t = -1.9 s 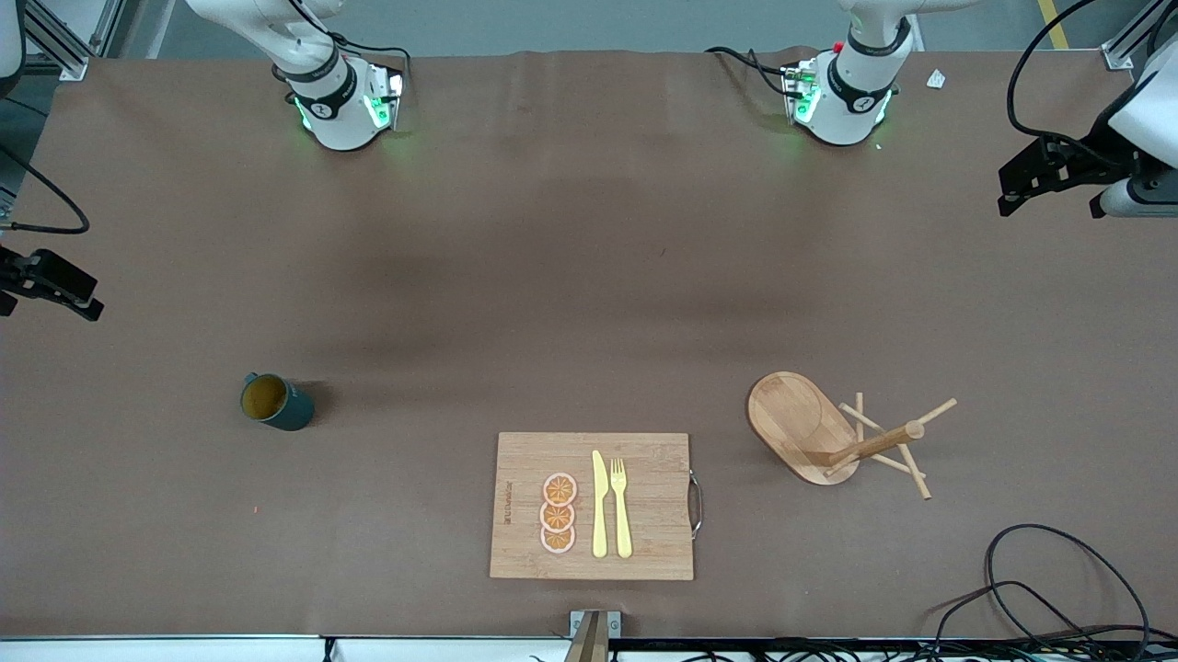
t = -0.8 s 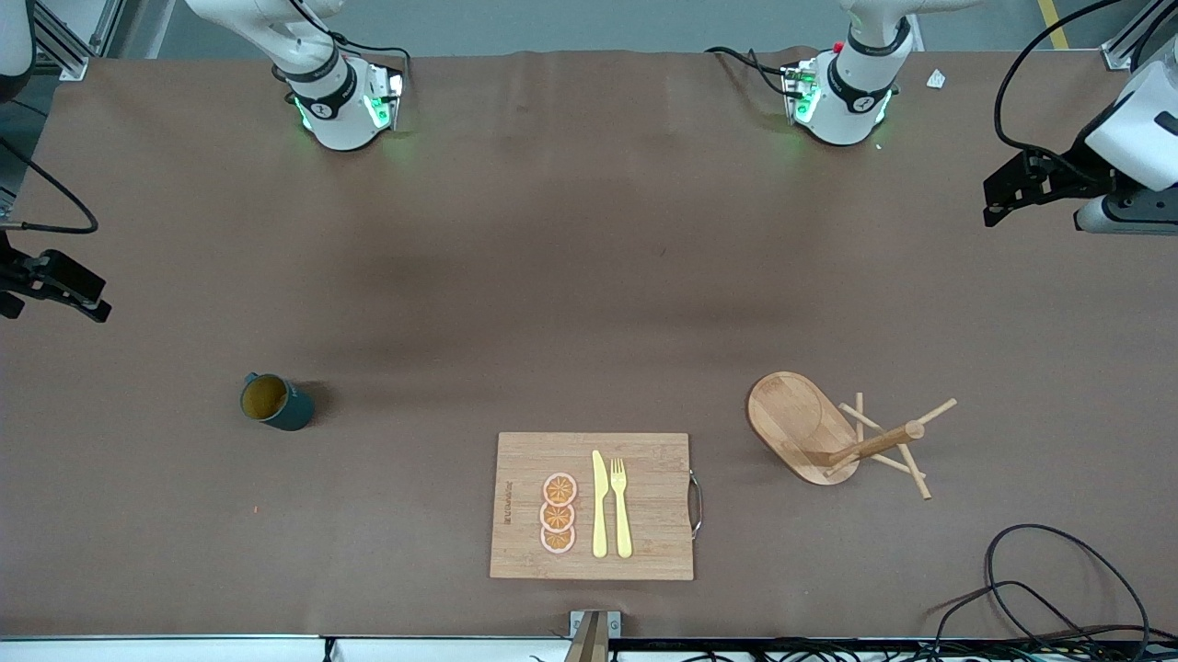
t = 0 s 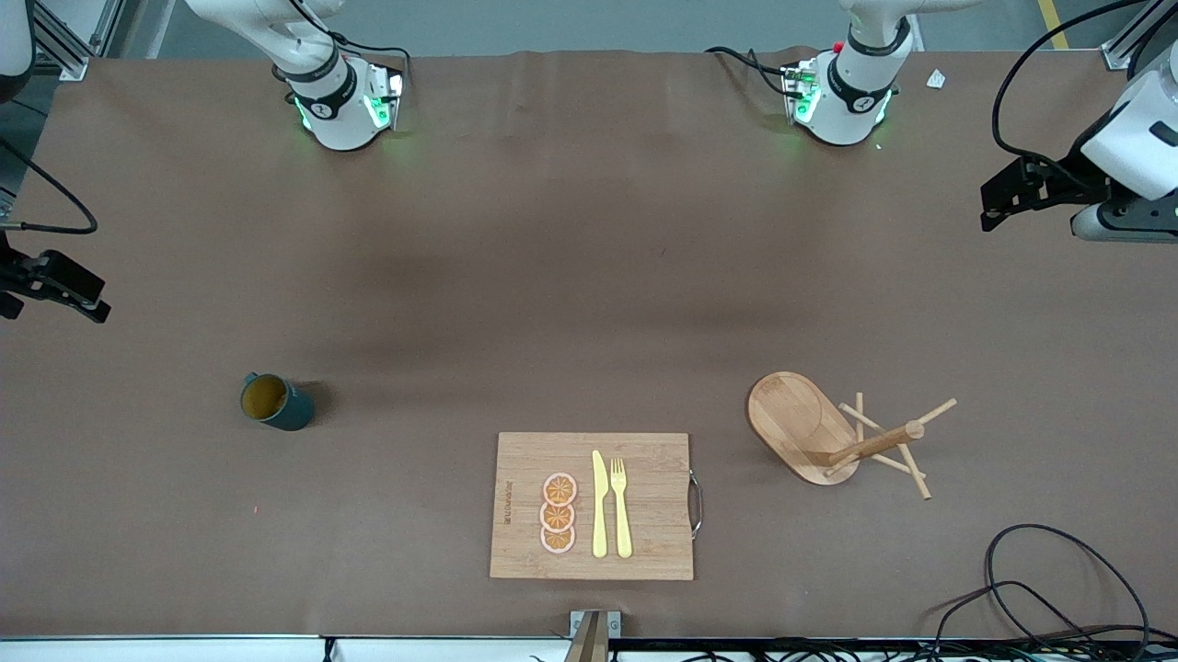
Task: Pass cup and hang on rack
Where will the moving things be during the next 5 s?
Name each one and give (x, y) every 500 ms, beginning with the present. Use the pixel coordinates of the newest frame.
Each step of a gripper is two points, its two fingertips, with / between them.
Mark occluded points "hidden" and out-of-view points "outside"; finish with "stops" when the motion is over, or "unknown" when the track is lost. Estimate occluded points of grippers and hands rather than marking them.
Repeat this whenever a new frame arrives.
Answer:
dark teal cup: (276, 401) (276, 401) (276, 401) (276, 401) (276, 401) (276, 401) (276, 401) (276, 401) (294, 410) (393, 398) (526, 366)
robot's left gripper: (987, 225)/(1070, 228) (998, 229)/(1080, 231) (994, 229)/(1076, 232) (996, 230)/(1078, 232) (997, 230)/(1079, 232) (994, 230)/(1076, 232) (999, 230)/(1083, 232) stops
robot's right gripper: (20, 311)/(102, 315) (50, 317)/(130, 319) (127, 351)/(201, 348) (190, 382)/(256, 377) (234, 385)/(294, 383) (262, 389)/(317, 392) (265, 400)/(315, 406) (280, 401)/(306, 405) (301, 410)/(303, 410) (396, 396)/(399, 396) (532, 357)/(535, 358)

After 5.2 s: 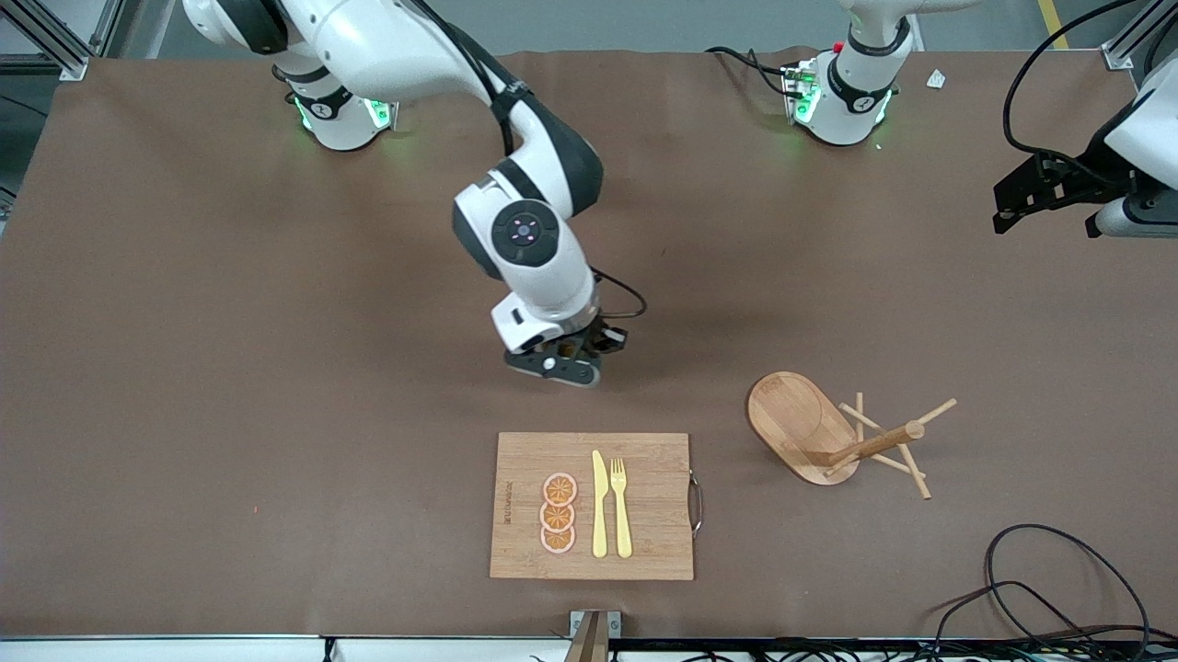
dark teal cup: (583, 351) (632, 346) (654, 342) (666, 340) stops
robot's left gripper: (1000, 227)/(1085, 231) (1000, 228)/(1085, 231) (992, 234)/(1076, 237) (951, 244)/(1032, 252) (911, 239)/(990, 252) (902, 243)/(979, 256) (856, 242)/(932, 246) (751, 269)/(821, 260) (700, 279)/(762, 260) (649, 290)/(701, 261) (631, 303)/(672, 265)
robot's right gripper: (589, 351)/(592, 352) (648, 340)/(651, 341) (673, 334)/(682, 336) (614, 353)/(659, 368) (392, 433)/(451, 449) (168, 439)/(229, 452) (51, 367)/(118, 371) (51, 292)/(120, 294) (4, 272)/(79, 276) stops

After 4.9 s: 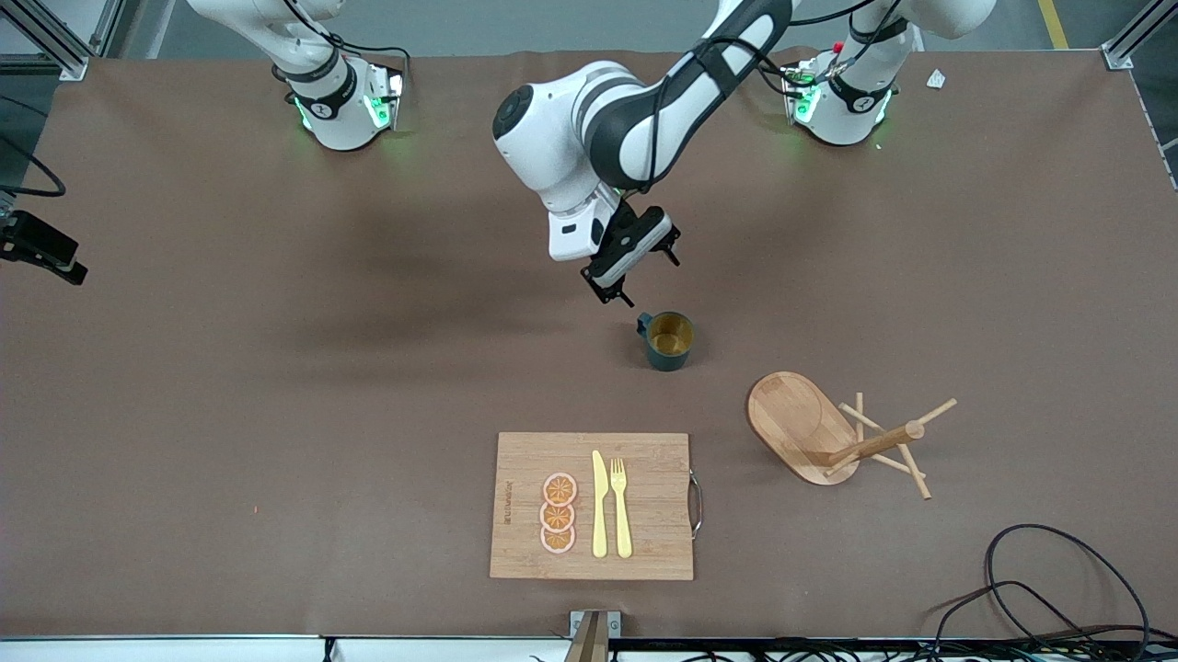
dark teal cup: (666, 340) (666, 340) (666, 340) (666, 340) (666, 340) (666, 340) (666, 340) (666, 340) (663, 342) (649, 338) (634, 334)
robot's left gripper: (632, 301)/(674, 264) (621, 312)/(659, 274) (622, 317)/(655, 281) (623, 317)/(655, 281) (632, 322)/(661, 288) (638, 322)/(668, 291) (642, 326)/(668, 299) (642, 330)/(662, 310) (648, 328)/(656, 321) (633, 340)/(642, 333) (611, 317)/(620, 309)

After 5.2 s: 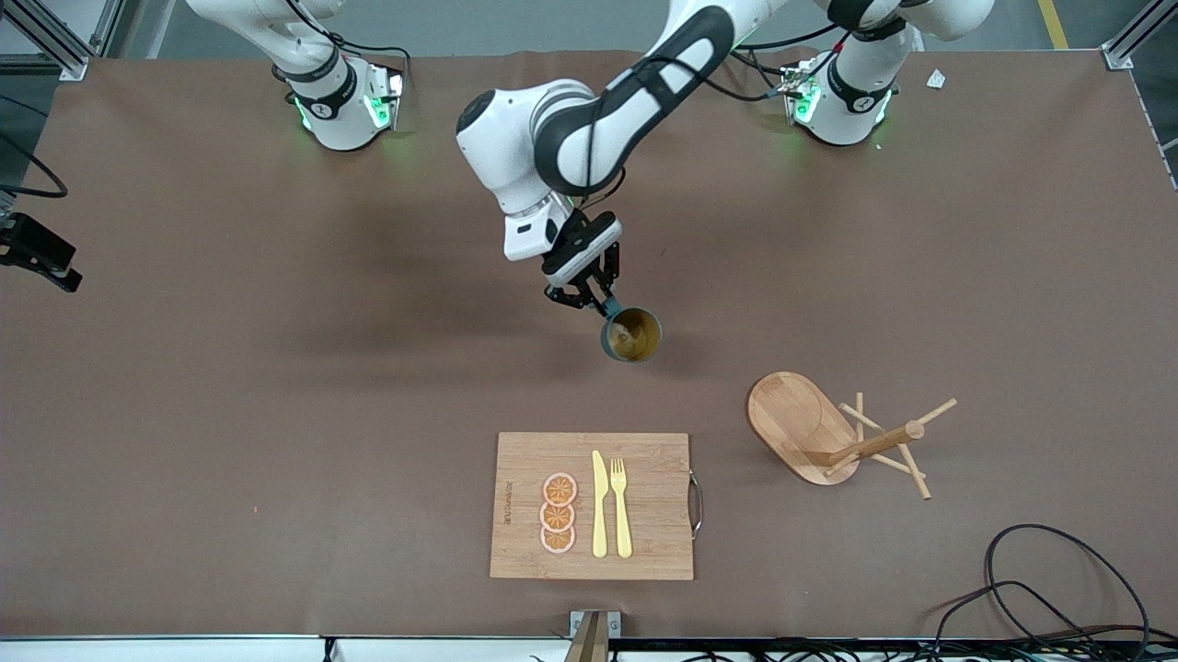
dark teal cup: (630, 333) (634, 332) (649, 338) (681, 361) (710, 384) (730, 400) (761, 413) (792, 420) (790, 416) (803, 406) (820, 408)
robot's left gripper: (604, 313)/(613, 305) (603, 307)/(612, 298) (617, 311)/(624, 300) (669, 339)/(676, 326) (696, 355)/(701, 343) (729, 374)/(732, 361) (764, 388)/(766, 374) (805, 399)/(806, 386) (803, 401)/(803, 386) (820, 397)/(821, 382) (840, 394)/(841, 380)

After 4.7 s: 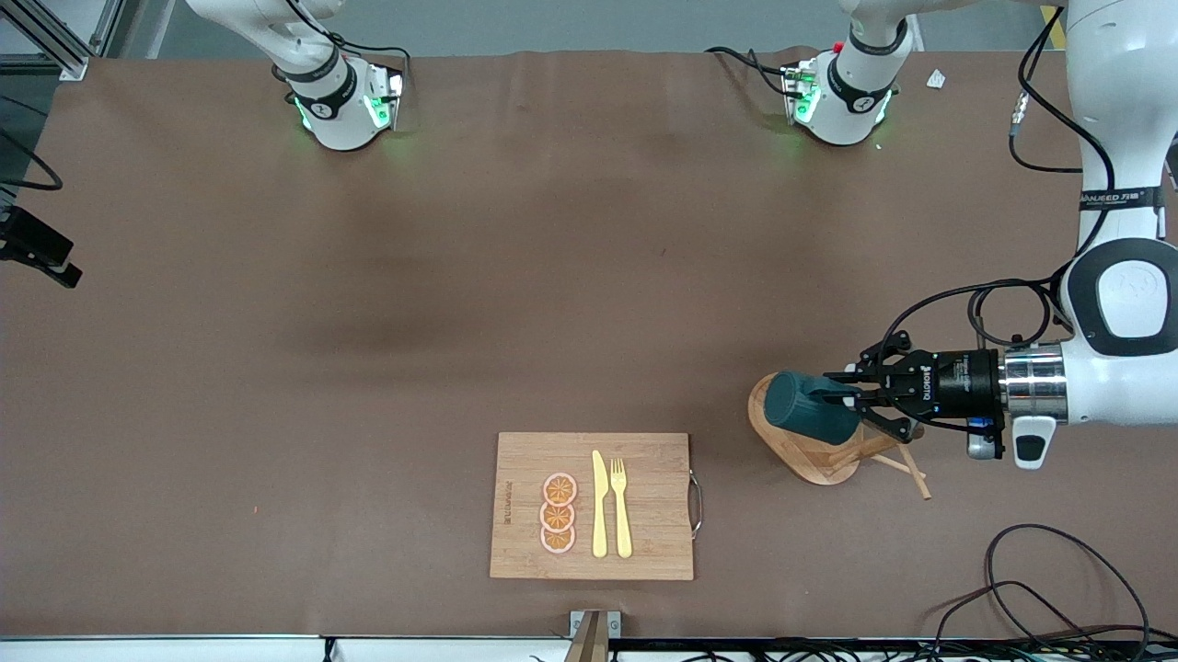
dark teal cup: (810, 406) (830, 409) (843, 412) stops
robot's left gripper: (825, 396)/(825, 382) (847, 394)/(848, 379) (859, 402)/(859, 388) (860, 415)/(861, 377) (849, 417)/(856, 355) (773, 373)/(807, 329) (794, 345)/(856, 328) (888, 296)/(969, 297) (982, 229)/(1072, 240) (976, 192)/(1064, 202) (962, 183)/(1045, 193)

